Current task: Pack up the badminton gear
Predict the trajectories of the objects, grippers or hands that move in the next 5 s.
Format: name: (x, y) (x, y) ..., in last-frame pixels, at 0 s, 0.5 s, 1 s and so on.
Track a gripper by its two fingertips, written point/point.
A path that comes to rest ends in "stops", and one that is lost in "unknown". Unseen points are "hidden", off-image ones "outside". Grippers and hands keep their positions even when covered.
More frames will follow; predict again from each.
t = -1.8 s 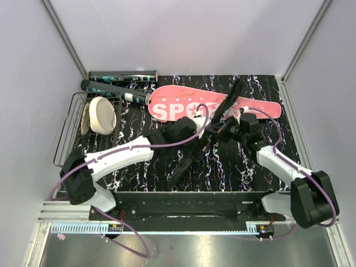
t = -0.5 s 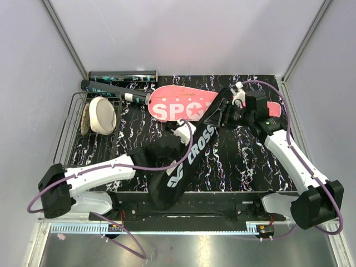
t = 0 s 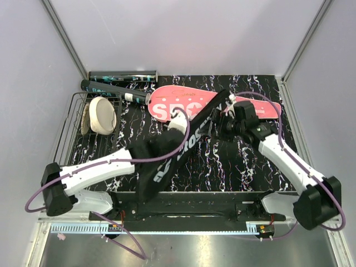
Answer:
black Crossway racket bag: (179, 150) (172, 127) (172, 128) (176, 127) (179, 127) (183, 128) (187, 129) (192, 140) (195, 148) (196, 147) (199, 139)
robot's left gripper: (176, 137)/(177, 138) (168, 100)/(169, 100) (163, 101)/(164, 100) (165, 102)/(166, 101) (168, 101)/(168, 100) (163, 104)/(173, 98) (148, 92)/(168, 105) (164, 109)/(172, 129) (169, 119)/(173, 137) (170, 129)/(170, 130) (168, 131)/(168, 131)
robot's right gripper: (200, 132)/(214, 136) (184, 148)/(195, 138) (183, 142)/(198, 128) (174, 137)/(191, 124) (169, 151)/(185, 136) (189, 137)/(191, 137) (215, 145)/(217, 143) (219, 157)/(220, 156) (223, 163)/(224, 161) (224, 162)/(225, 160) (217, 151)/(237, 144)

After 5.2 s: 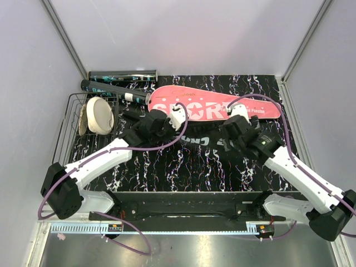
black Crossway racket bag: (201, 135) (199, 135) (206, 130) (201, 131) (194, 135) (191, 141) (187, 146) stops
robot's left gripper: (175, 130)/(175, 130) (169, 117)/(169, 117) (186, 123)/(186, 123) (188, 133)/(188, 133) (190, 135)/(190, 135) (191, 136)/(198, 142) (194, 136)/(201, 144) (200, 139)/(200, 139) (202, 137)/(202, 137) (203, 138)/(203, 138) (182, 112)/(189, 115)
robot's right gripper: (231, 140)/(252, 134) (240, 140)/(262, 131) (204, 129)/(220, 128) (208, 132)/(218, 139) (211, 127)/(217, 133) (208, 128)/(208, 128) (207, 127)/(207, 127) (208, 131)/(220, 140) (219, 144)/(231, 154) (221, 142)/(225, 146) (218, 138)/(218, 138)

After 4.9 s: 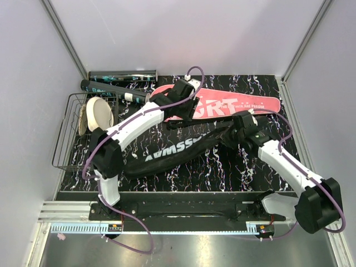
black Crossway racket bag: (188, 148) (190, 152) (190, 152) (189, 152) (189, 150) (190, 149) (197, 144) (200, 144) (200, 145) (201, 145) (204, 144)
robot's left gripper: (184, 113)/(192, 116) (198, 128)/(203, 132) (203, 139)/(209, 144) (205, 143)/(212, 149) (209, 142)/(212, 144) (209, 143)/(210, 145) (194, 150)/(194, 150) (195, 144)/(202, 152) (211, 141)/(217, 148) (205, 138)/(216, 152) (199, 145)/(209, 159)
robot's right gripper: (218, 138)/(218, 138) (221, 142)/(221, 142) (223, 139)/(223, 139) (224, 138)/(224, 138) (223, 138)/(223, 138) (223, 138)/(223, 138) (234, 134)/(234, 134) (237, 135)/(237, 135) (236, 136)/(236, 136) (235, 136)/(235, 136) (232, 135)/(232, 135)

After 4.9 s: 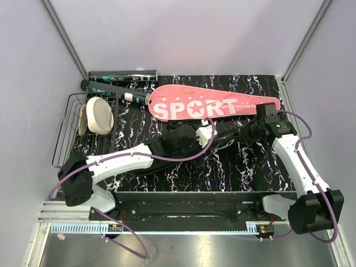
black Crossway racket bag: (204, 145) (203, 144) (203, 148) (202, 149) (202, 150) (202, 151) (201, 151) (200, 151) (199, 151) (197, 153) (198, 156)
robot's left gripper: (199, 144)/(208, 158) (203, 150)/(203, 150) (206, 151)/(206, 151) (206, 153)/(206, 153) (207, 154)/(207, 154) (207, 153)/(207, 153) (204, 155)/(204, 155) (202, 157)/(202, 157) (202, 158)/(202, 158) (201, 147)/(212, 159) (213, 140)/(223, 153)
robot's right gripper: (233, 136)/(233, 136) (225, 130)/(232, 139) (215, 143)/(220, 146) (215, 148)/(221, 149) (216, 147)/(219, 147) (220, 145)/(220, 145) (219, 136)/(232, 142) (230, 134)/(238, 145) (232, 139)/(238, 148) (234, 140)/(234, 140) (233, 138)/(233, 138)

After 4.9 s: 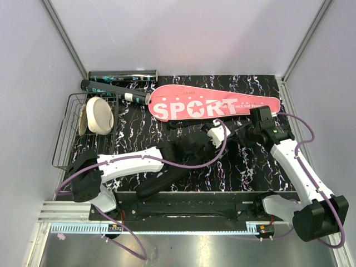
black Crossway racket bag: (198, 156) (200, 157) (201, 159) (200, 159) (196, 151) (195, 142) (195, 141) (195, 140) stops
robot's left gripper: (213, 139)/(223, 153) (214, 145)/(218, 153) (215, 154)/(215, 154) (212, 146)/(217, 153) (209, 137)/(215, 142) (210, 135)/(220, 139) (212, 139)/(219, 140) (212, 141)/(220, 142) (213, 138)/(220, 139) (212, 136)/(219, 137) (209, 133)/(214, 134)
robot's right gripper: (233, 137)/(233, 137) (234, 138)/(234, 138) (232, 132)/(242, 142) (236, 136)/(236, 136) (236, 134)/(237, 134) (236, 132)/(236, 132) stops

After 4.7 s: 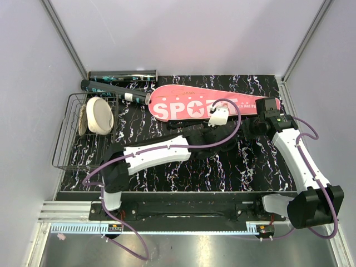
black Crossway racket bag: (195, 137) (195, 136) (195, 136) (195, 137) (215, 140) (216, 139) stops
robot's left gripper: (210, 134)/(216, 135) (211, 132)/(216, 134) (213, 131)/(213, 131) (196, 136)/(196, 136) (134, 148)/(134, 148) (179, 140)/(190, 142) (201, 140)/(210, 142) (199, 138)/(205, 139) (201, 134)/(205, 135) (199, 133)/(199, 133) (166, 133)/(166, 133)
robot's right gripper: (235, 131)/(235, 131) (235, 131)/(235, 131) (235, 131)/(235, 131) (236, 132)/(236, 132) (259, 133)/(259, 133) (259, 134)/(259, 134) (257, 132)/(257, 132) stops

